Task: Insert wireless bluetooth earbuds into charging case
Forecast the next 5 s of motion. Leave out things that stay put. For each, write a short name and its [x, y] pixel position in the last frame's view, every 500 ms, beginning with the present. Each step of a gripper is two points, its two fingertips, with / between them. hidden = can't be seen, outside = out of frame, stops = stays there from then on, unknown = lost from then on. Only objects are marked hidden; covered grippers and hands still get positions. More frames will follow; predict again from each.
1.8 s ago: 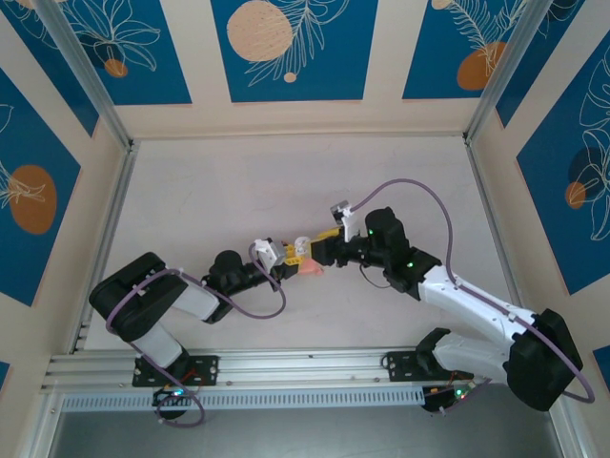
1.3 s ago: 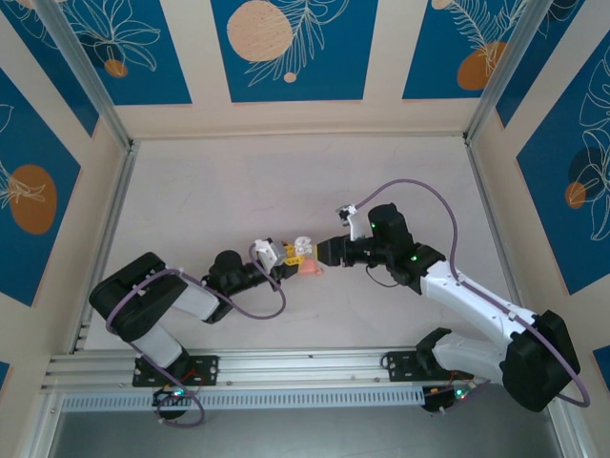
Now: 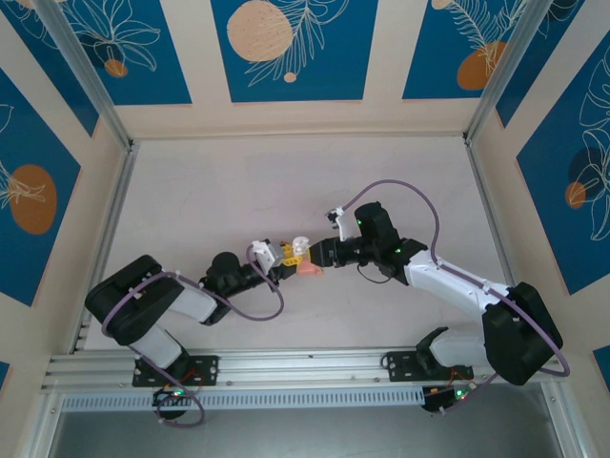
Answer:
robot's right gripper: [310, 248]/[320, 247] [313, 244]/[323, 242] [318, 244]/[323, 243] [315, 243]/[319, 242] [313, 244]/[316, 243] [312, 243]/[315, 242] [311, 243]/[314, 242] [310, 241]/[313, 240] [309, 239]/[313, 238] [312, 233]/[320, 230] [314, 234]/[322, 228]

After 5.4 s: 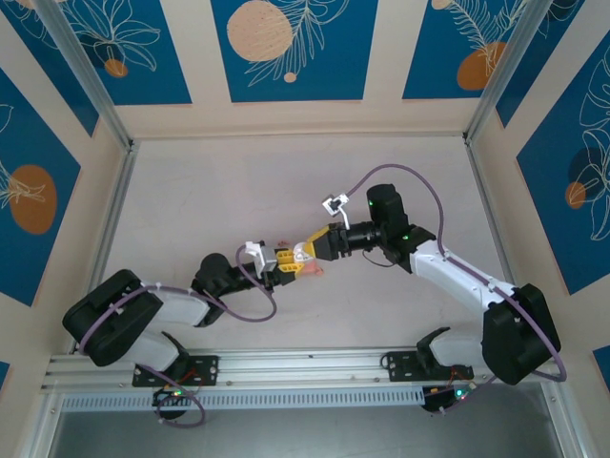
white round charging case: [302, 253] [303, 256] [303, 258] [303, 259] [306, 253] [317, 240] [327, 227] [342, 226] [350, 229] stops
robot's left gripper: [302, 258]/[304, 263] [301, 256]/[303, 261] [301, 258]/[303, 264] [302, 259]/[303, 265] [300, 259]/[302, 265] [293, 245]/[304, 270] [274, 236]/[293, 255] [274, 237]/[294, 255] [287, 240]/[303, 260] [292, 247]/[306, 267] [289, 252]/[301, 273]
robot's right gripper: [304, 242]/[309, 237] [307, 244]/[310, 238] [317, 255]/[319, 240] [311, 257]/[310, 242] [307, 258]/[306, 252] [313, 244]/[312, 239] [333, 223]/[335, 220] [352, 230]/[354, 229] [360, 232]/[362, 232] [360, 232]/[366, 232] [363, 229]/[373, 229]

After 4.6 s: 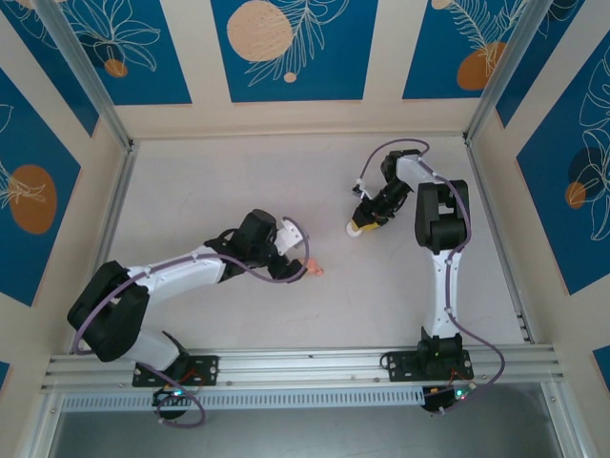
pink charging case: [305, 266] [305, 266] [305, 266] [305, 266] [305, 266] [305, 265] [305, 265] [304, 264] [305, 260] [306, 257] [307, 252]
robot's left gripper: [292, 246]/[306, 266] [290, 251]/[301, 273] [297, 255]/[300, 280] [302, 253]/[302, 276] [301, 257]/[302, 278] [300, 257]/[301, 274] [297, 256]/[298, 269] [293, 258]/[294, 269] [299, 251]/[301, 263] [300, 249]/[301, 262] [301, 245]/[303, 258]
robot's right gripper: [361, 233]/[367, 233] [364, 225]/[374, 224] [348, 221]/[360, 221] [352, 221]/[365, 222] [357, 225]/[371, 225] [359, 225]/[373, 225] [363, 227]/[377, 227] [354, 236]/[366, 238] [330, 252]/[339, 255] [316, 247]/[324, 252] [313, 248]/[317, 250]

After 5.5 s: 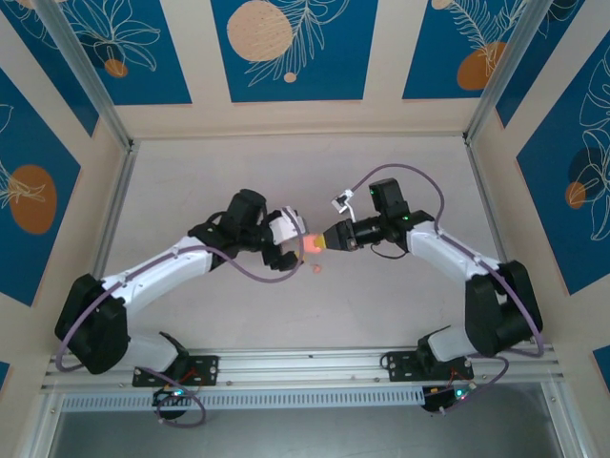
pink charging case: [312, 243] [316, 234] [312, 237] [305, 242] [303, 241] [301, 239] [300, 237] [299, 236] [297, 237] [286, 248] [281, 250]
robot's left gripper: [296, 227]/[304, 254] [290, 219]/[296, 241] [294, 228]/[295, 245] [295, 233]/[295, 249] [296, 236]/[295, 249] [297, 238]/[296, 246] [296, 240]/[296, 245] [295, 241]/[295, 246] [294, 242]/[294, 247] [282, 253]/[284, 258] [280, 258]/[282, 262]
robot's right gripper: [319, 240]/[321, 240] [326, 230]/[328, 227] [319, 237]/[320, 231] [311, 241]/[311, 236] [309, 238]/[309, 233] [307, 238]/[307, 232] [303, 236]/[304, 223] [306, 224]/[308, 211] [306, 223]/[309, 209] [318, 225]/[324, 216] [320, 237]/[330, 236]

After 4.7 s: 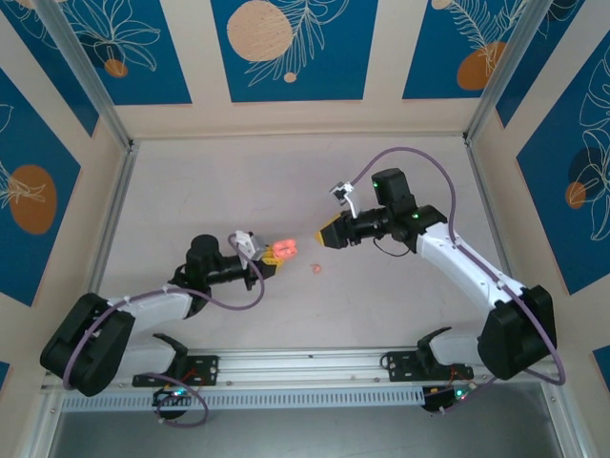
pink charging case: [284, 249] [279, 251] [261, 237] [243, 232] [235, 233] [234, 233] [234, 232] [236, 234] [248, 235] [271, 229] [284, 220]
pink earbud: hidden [282, 242] [282, 242] [282, 242] hidden hidden hidden hidden hidden [306, 213] [293, 214]
robot's left gripper: [281, 254]/[283, 259] [277, 256]/[279, 260] [263, 244]/[266, 247] [238, 236]/[242, 238] [234, 241]/[238, 242] [233, 238]/[237, 240] [233, 240]/[237, 241] [233, 240]/[238, 242] [247, 242]/[251, 245] [271, 235]/[274, 239] [289, 226]/[292, 229]
robot's right gripper: [318, 232]/[326, 227] [319, 236]/[330, 235] [305, 227]/[314, 219] [291, 240]/[292, 228] [289, 244]/[288, 232] [287, 245]/[286, 235] [285, 243]/[284, 235] [286, 242]/[285, 238] [293, 231]/[293, 229] [308, 211]/[310, 209] [296, 205]/[297, 202]

